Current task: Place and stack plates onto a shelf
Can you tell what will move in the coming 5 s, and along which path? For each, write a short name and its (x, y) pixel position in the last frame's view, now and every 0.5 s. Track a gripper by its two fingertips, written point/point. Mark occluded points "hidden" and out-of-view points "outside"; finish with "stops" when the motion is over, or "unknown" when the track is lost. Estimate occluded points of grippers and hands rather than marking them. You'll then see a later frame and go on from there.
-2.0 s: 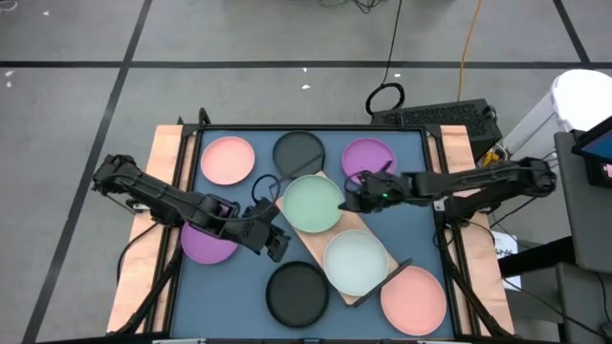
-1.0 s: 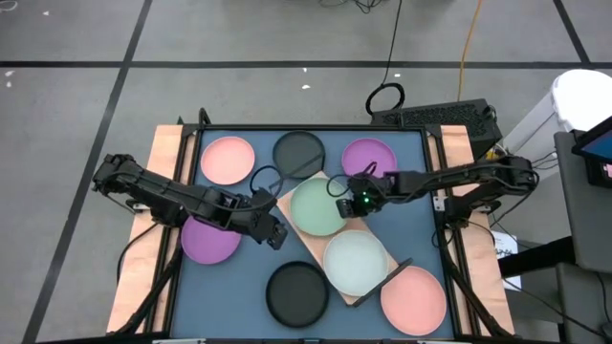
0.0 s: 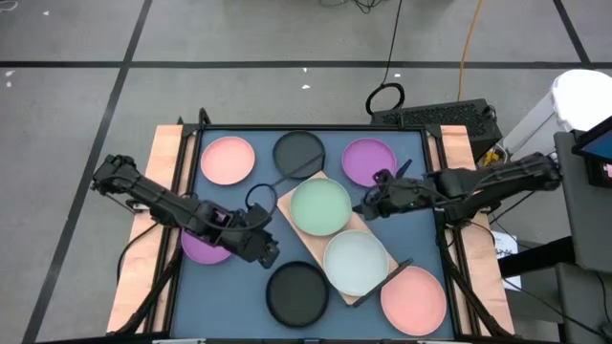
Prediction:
pink plate: (413, 301) (413, 301) (413, 301) (413, 301) (413, 301) (415, 303) (416, 307) (419, 320) (422, 334) (411, 335) (375, 309)
robot's left gripper: (272, 236)/(278, 242) (265, 236)/(271, 243) (262, 237)/(267, 244) (260, 238)/(265, 245) (259, 240)/(264, 247) (260, 236)/(266, 244) (263, 229)/(268, 237) (263, 229)/(269, 236) (263, 228)/(269, 235) (262, 232)/(268, 239) (260, 236)/(266, 243)
robot's right gripper: (353, 210)/(353, 210) (395, 236)/(395, 236) (422, 256)/(423, 254) (423, 281)/(425, 275) (421, 276)/(425, 264) (421, 274)/(424, 265) (427, 283)/(427, 282) (432, 299)/(432, 299) (442, 317)/(442, 317) (441, 324)/(441, 324) (405, 301)/(405, 301)

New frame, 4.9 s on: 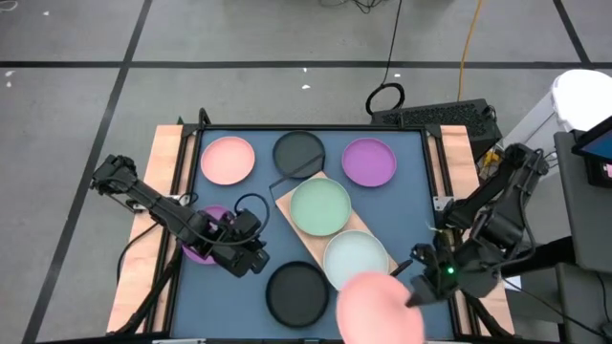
pink plate: (380, 317) (342, 258) (326, 200) (317, 191) (320, 194) (323, 198) (321, 199) (319, 202) stops
robot's left gripper: (260, 236)/(266, 243) (261, 235)/(267, 242) (261, 233)/(267, 240) (262, 230)/(269, 236) (264, 225)/(270, 231) (266, 214)/(273, 220) stops
robot's right gripper: (411, 307)/(411, 307) (372, 250)/(372, 250) (356, 195)/(356, 195) (342, 192)/(342, 192) (344, 198)/(344, 198) (349, 202)/(349, 202) (345, 204)/(345, 204) (344, 204)/(346, 204) (344, 206)/(347, 207) (344, 204)/(348, 205) (346, 196)/(346, 196)

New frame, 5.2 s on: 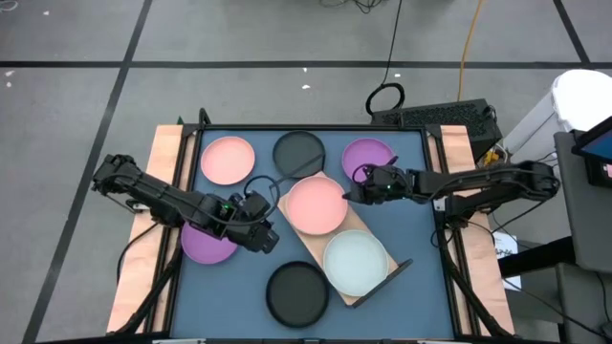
purple plate: (211, 235) (211, 235) (211, 235) (211, 235) (211, 235) (211, 235) (211, 235) (211, 235) (211, 235) (222, 237) (233, 238)
robot's left gripper: (267, 216)/(273, 223) (267, 220)/(273, 226) (264, 231)/(270, 236) (246, 252)/(252, 258) (227, 255)/(236, 262) (222, 250)/(234, 259) (225, 250)/(237, 259) (225, 248)/(237, 258) (227, 246)/(234, 253) (232, 251)/(232, 251) (243, 260)/(243, 260)
robot's right gripper: (341, 197)/(341, 197) (341, 197)/(341, 197) (339, 202)/(339, 202) (342, 217)/(342, 217) (343, 219)/(343, 219) (343, 220)/(343, 220) (343, 221)/(343, 221) (344, 225)/(344, 225) (343, 219)/(343, 219) stops

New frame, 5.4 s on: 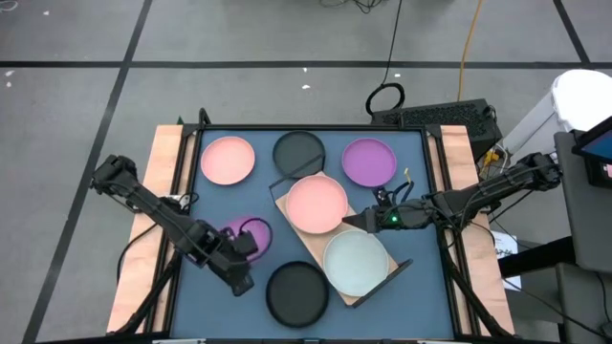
purple plate: (242, 240) (270, 253) (294, 254) (309, 246) (329, 253) (343, 260) (348, 258) (354, 257) (357, 257) stops
robot's left gripper: (250, 267)/(250, 267) (256, 282)/(256, 282) (273, 282)/(273, 282) (283, 272)/(283, 272) (305, 280)/(305, 281) (319, 286)/(319, 287) (324, 279)/(323, 280) (330, 273)/(330, 274) (330, 276)/(329, 277) (324, 273)/(324, 274) (336, 274)/(331, 280)
robot's right gripper: (343, 218)/(343, 218) (343, 219)/(343, 219) (359, 199)/(359, 199) (362, 198)/(362, 198) (361, 206)/(361, 206) (362, 208)/(362, 208) (366, 199)/(366, 199) stops

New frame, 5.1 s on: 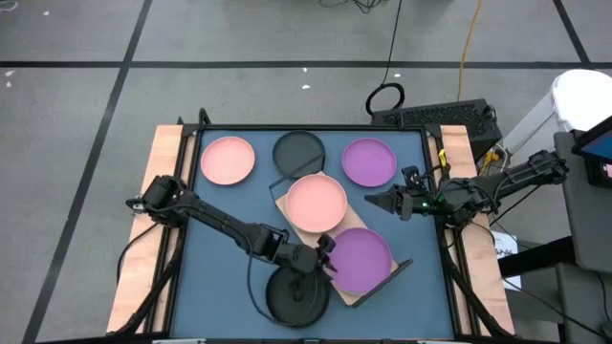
robot's left gripper: (336, 272)/(331, 279) (327, 254)/(325, 264) (310, 239)/(311, 249) (308, 235)/(310, 244) (308, 235)/(310, 244) (304, 236)/(306, 245) (305, 220)/(307, 229) (294, 185)/(298, 192) (292, 181)/(296, 188) (288, 183)/(292, 189) (285, 186)/(290, 193)
robot's right gripper: (366, 198)/(366, 198) (364, 205)/(364, 205) (355, 240)/(355, 240) (364, 260)/(364, 260) (361, 257)/(361, 257) (350, 250)/(350, 250) (357, 212)/(357, 212) (359, 179)/(359, 179) (360, 170)/(362, 167) (356, 172)/(360, 165) (353, 174)/(356, 167)

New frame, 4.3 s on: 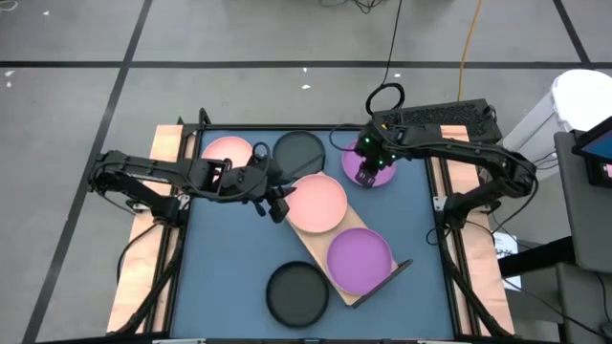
robot's right gripper: (359, 171)/(362, 166) (354, 173)/(357, 166) (356, 183)/(359, 176) (350, 183)/(354, 173) (346, 179)/(351, 167) (350, 185)/(355, 173) (350, 187)/(355, 175) (350, 184)/(355, 172) (349, 182)/(353, 170) (349, 181)/(354, 169) (346, 187)/(351, 175)

